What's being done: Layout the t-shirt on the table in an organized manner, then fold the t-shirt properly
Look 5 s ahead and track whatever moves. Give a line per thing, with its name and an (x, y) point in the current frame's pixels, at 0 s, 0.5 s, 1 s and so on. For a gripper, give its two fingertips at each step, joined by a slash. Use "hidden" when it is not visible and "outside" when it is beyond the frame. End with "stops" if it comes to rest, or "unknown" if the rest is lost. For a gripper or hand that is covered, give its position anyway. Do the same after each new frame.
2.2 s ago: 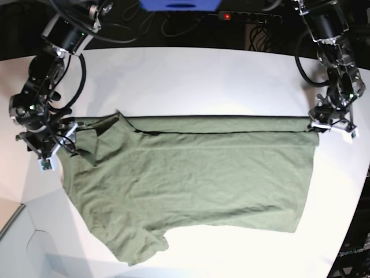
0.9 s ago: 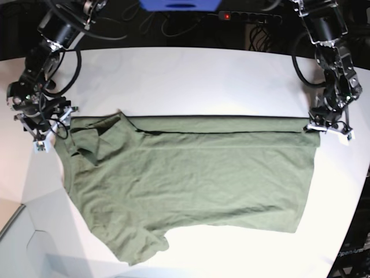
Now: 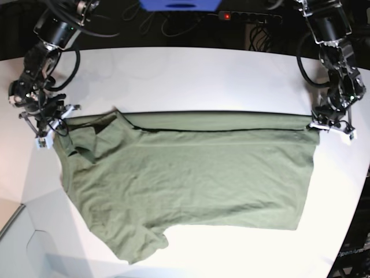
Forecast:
green t-shirt: (180, 175) (179, 186) (178, 187) (180, 165) (181, 142) (182, 135) (182, 133) stops
robot's left gripper: (317, 127)/(317, 128) (324, 160)/(323, 161) (326, 173)/(325, 174) (327, 129)/(326, 129) (324, 95)/(323, 96) (324, 88)/(324, 89) (325, 86)/(324, 87) (334, 83)/(315, 90) (354, 98)/(336, 109) outside/(356, 183) (342, 202)/(320, 213)
robot's right gripper: (62, 124)/(60, 125) (46, 150)/(44, 150) (45, 162)/(43, 163) (55, 116)/(53, 117) (59, 80)/(57, 81) (60, 75)/(58, 75) (59, 74)/(57, 75) (59, 70)/(47, 75) (32, 75)/(16, 76) (82, 153)/(64, 159) (108, 191)/(92, 197)

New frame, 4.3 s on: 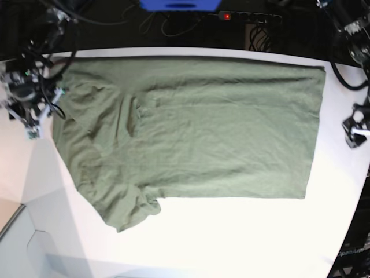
robot's left gripper: (369, 136)/(351, 149) (357, 194)/(336, 208) (343, 201)/(321, 213) (342, 195)/(320, 206) (342, 193)/(320, 204) (327, 182)/(306, 190) (324, 178)/(302, 185) (314, 190)/(291, 194) (314, 198)/(290, 201) (314, 181)/(291, 186) (304, 180)/(296, 181)
robot's right gripper: (52, 118)/(33, 122) (103, 179)/(86, 185) (87, 195)/(71, 197) (76, 188)/(60, 187) (79, 188)/(64, 187) (74, 186)/(73, 185) stops

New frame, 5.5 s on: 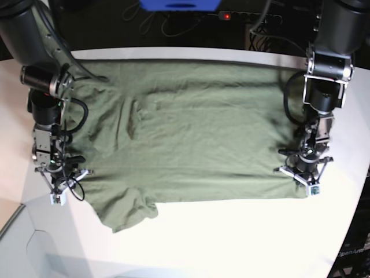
green t-shirt: (182, 134) (182, 131) (182, 128) (182, 120) (183, 111) (184, 103) (183, 98) (182, 95) (182, 92) stops
robot's left gripper: (296, 185)/(295, 185) (290, 186)/(290, 187) (303, 189)/(302, 189) (310, 179)/(309, 179) (319, 160)/(318, 161) (323, 139)/(323, 139) (321, 125)/(320, 125) (321, 121)/(320, 121) (319, 106)/(319, 106) (319, 102)/(318, 102) (319, 102)/(318, 102)
robot's right gripper: (73, 185)/(72, 185) (66, 188)/(65, 188) (62, 188)/(61, 188) (57, 174)/(56, 174) (54, 148)/(53, 149) (54, 119)/(53, 119) (58, 104)/(57, 105) (68, 84)/(67, 84) (67, 83)/(66, 83) (61, 83)/(52, 83) (38, 94)/(23, 92)

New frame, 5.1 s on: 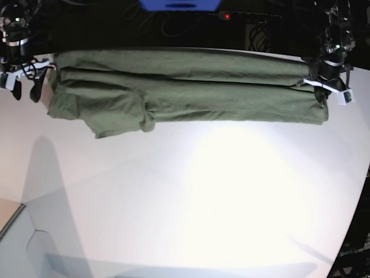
robot's left gripper: (319, 102)/(318, 102) (319, 105)/(318, 105) (319, 105)/(318, 105) (319, 105)/(319, 106) (319, 105)/(319, 106) (319, 109)/(319, 109) (326, 103)/(313, 107) (343, 97)/(318, 107) (333, 96)/(307, 105) (317, 103)/(309, 104) (314, 107)/(312, 108)
robot's right gripper: (38, 102)/(23, 100) (90, 138)/(71, 142) (108, 132)/(90, 136) (103, 138)/(102, 138) (81, 120)/(81, 120) (74, 99)/(73, 99) (88, 89)/(72, 93) (88, 90)/(72, 94) (93, 91)/(77, 95) (93, 95)/(76, 99) (93, 99)/(76, 103)

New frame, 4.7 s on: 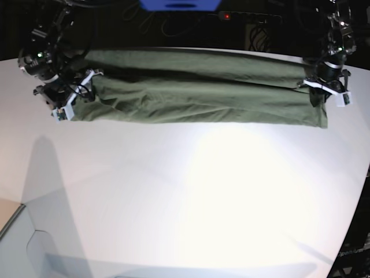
green t-shirt: (187, 88) (187, 92) (159, 89) (154, 90) stops
robot's left gripper: (315, 104)/(312, 105) (312, 123)/(310, 124) (224, 104)/(221, 103) (187, 110)/(184, 109) (174, 101)/(172, 99) (178, 109)/(165, 101) (195, 130)/(169, 116) (275, 130)/(249, 127) (297, 119)/(274, 120) stops
robot's right gripper: (92, 99)/(76, 103) (92, 99)/(76, 103) (92, 99)/(75, 103) (92, 99)/(76, 103) (92, 99)/(76, 103) (92, 99)/(76, 103) (92, 99)/(76, 103) (93, 101)/(73, 106) (81, 108)/(58, 112) (77, 95)/(57, 95) (79, 97)/(59, 96)

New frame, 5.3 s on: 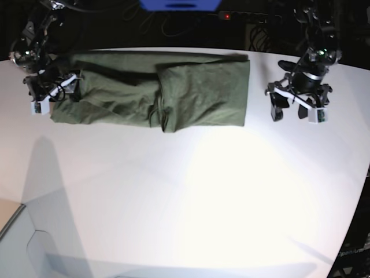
green t-shirt: (154, 90) (160, 92) (161, 89) (187, 95) (196, 98) (200, 100) (204, 103) (211, 103) (219, 105) stops
robot's left gripper: (297, 119)/(274, 120) (315, 118)/(293, 122) (318, 119)/(296, 122) (327, 114)/(305, 118) (307, 89)/(293, 91) (278, 90)/(278, 90) (267, 113)/(267, 113) (267, 117)/(267, 117) (269, 118)/(269, 118) (270, 116)/(270, 116) (290, 118)/(290, 118)
robot's right gripper: (81, 97)/(62, 97) (91, 103)/(86, 103) (82, 108)/(79, 108) (131, 116)/(128, 118) (156, 124)/(153, 126) (156, 126)/(153, 128) (176, 123)/(174, 126) (228, 126)/(226, 129) (251, 112)/(250, 115) (253, 121)/(252, 124) (252, 123)/(251, 127)

